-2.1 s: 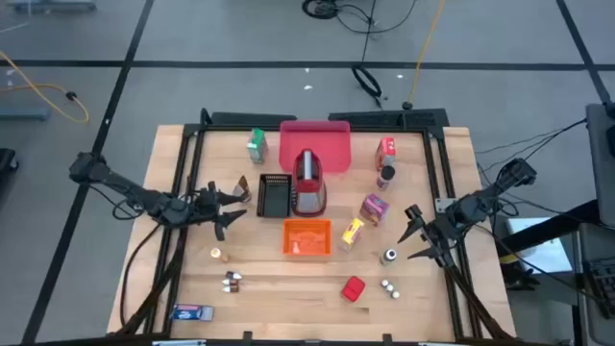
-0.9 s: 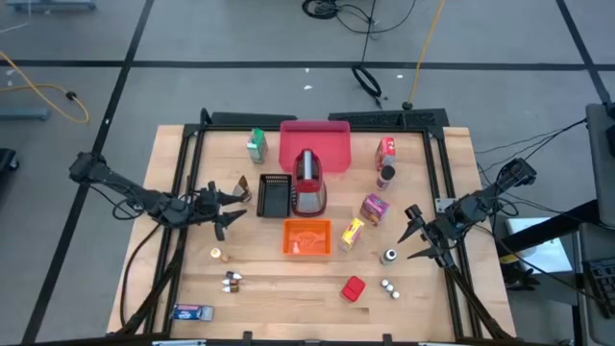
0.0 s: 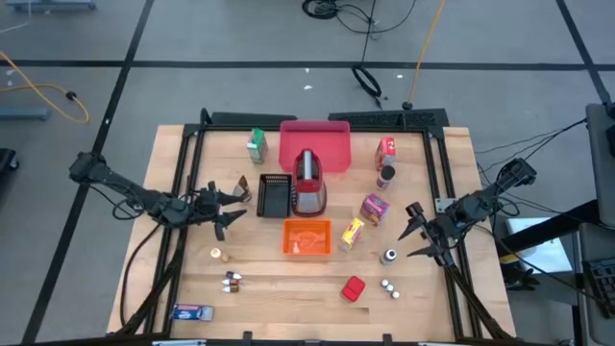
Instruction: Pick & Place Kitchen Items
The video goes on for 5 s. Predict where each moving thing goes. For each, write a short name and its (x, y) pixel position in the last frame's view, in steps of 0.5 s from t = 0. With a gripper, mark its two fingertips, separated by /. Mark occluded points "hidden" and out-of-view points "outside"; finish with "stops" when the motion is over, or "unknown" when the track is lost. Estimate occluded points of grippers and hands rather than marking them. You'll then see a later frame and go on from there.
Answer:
purple carton: (374, 209) (374, 209) (374, 209) (374, 209) (374, 208) (375, 208) (375, 207) (376, 207) (377, 207) (377, 208) (372, 196)
robot's right gripper: (406, 256)/(397, 242) (393, 228)/(391, 213) (386, 206)/(390, 193) (378, 209)/(383, 197) (376, 213)/(382, 196) (377, 213)/(383, 197) (376, 212)/(384, 197) (375, 211)/(383, 197) (375, 210)/(382, 199) (375, 209)/(378, 204) (373, 206)/(374, 203)

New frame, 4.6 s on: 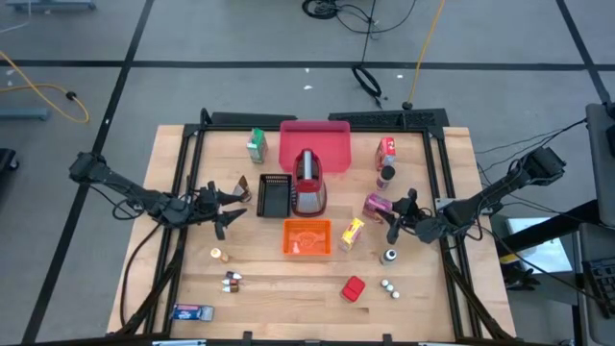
purple carton: (377, 209) (371, 193) (364, 178) (355, 153) (346, 133) (342, 127) (340, 127) (339, 128) (339, 129) stops
robot's right gripper: (376, 209)/(378, 204) (373, 202)/(374, 199) (365, 180)/(367, 177) (354, 152)/(356, 149) (344, 130)/(346, 128) (338, 125)/(341, 124) (341, 123)/(344, 122) (337, 125)/(340, 124) (335, 127)/(342, 125) stops

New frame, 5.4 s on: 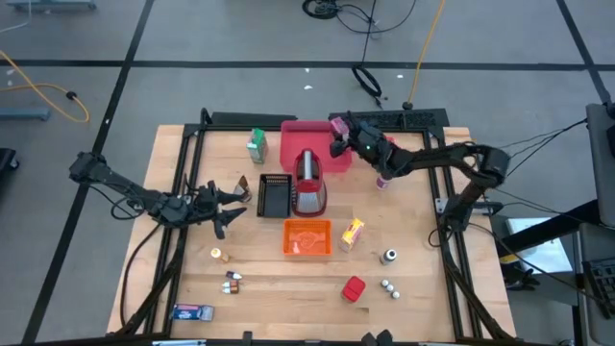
red carton: (385, 154) (385, 154) (385, 154) (385, 154) (385, 154) (385, 154) (385, 154) (385, 154) (381, 151) (372, 144) (363, 137)
robot's right gripper: (333, 128)/(345, 121) (361, 136)/(375, 128) (373, 141)/(388, 134) (376, 147)/(392, 140) (378, 149)/(394, 144) (378, 147)/(394, 142) (378, 149)/(394, 144) (376, 152)/(391, 147) (379, 149)/(386, 147) (374, 136)/(380, 134) (363, 135)/(367, 132)

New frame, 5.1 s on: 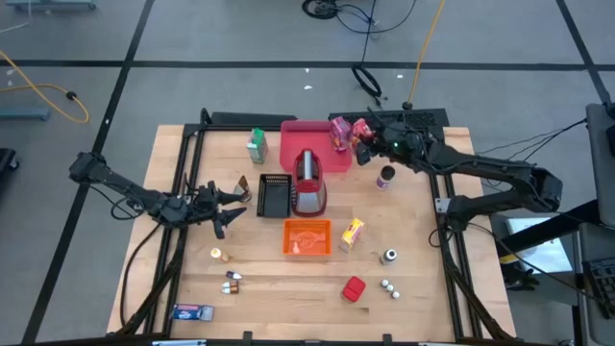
red carton: (361, 136) (355, 140) (348, 144) (341, 148) stops
robot's right gripper: (359, 135)/(364, 133) (347, 143)/(351, 140) (340, 145)/(345, 142) (341, 148)/(345, 145) (341, 151)/(346, 148) (337, 153)/(346, 146) (339, 148)/(347, 141) (361, 158)/(368, 149) (379, 169)/(387, 161) (382, 176)/(391, 165) (379, 178)/(389, 166)

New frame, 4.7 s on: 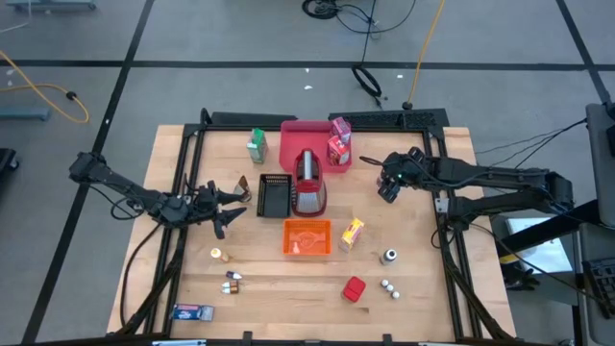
purple bottle with dark cap: (385, 177) hidden hidden (385, 177) (385, 177) (385, 177) hidden hidden hidden (408, 175) (407, 175)
robot's right gripper: (382, 177)/(391, 165) (378, 178)/(388, 166) (374, 177)/(383, 164) (382, 168)/(394, 157) (385, 169)/(396, 158) (383, 169)/(394, 159) (379, 175)/(390, 165) (382, 173)/(393, 163) (395, 172)/(406, 160) (407, 170)/(420, 167) (409, 172)/(423, 173)

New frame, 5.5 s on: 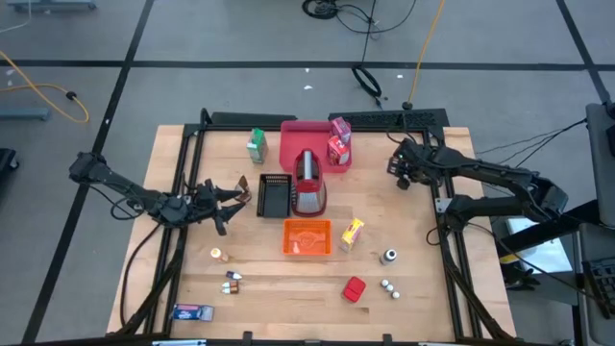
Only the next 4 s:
purple bottle with dark cap: (406, 176) hidden hidden hidden (383, 160) (362, 155) (352, 166) (349, 175) (346, 183)
robot's left gripper: (242, 193)/(246, 204) (242, 193)/(246, 204) (242, 193)/(246, 204) (244, 197)/(245, 209) (245, 192)/(247, 206) (264, 186)/(269, 202) (293, 180)/(294, 188) (322, 173)/(318, 177) (338, 186)/(330, 186)
robot's right gripper: (400, 172)/(413, 176) (401, 178)/(414, 184) (405, 186)/(415, 189) (400, 184)/(411, 185) (378, 173)/(387, 172) (360, 172)/(365, 168) (352, 188)/(354, 181) (351, 202)/(352, 194) (347, 207)/(348, 199)

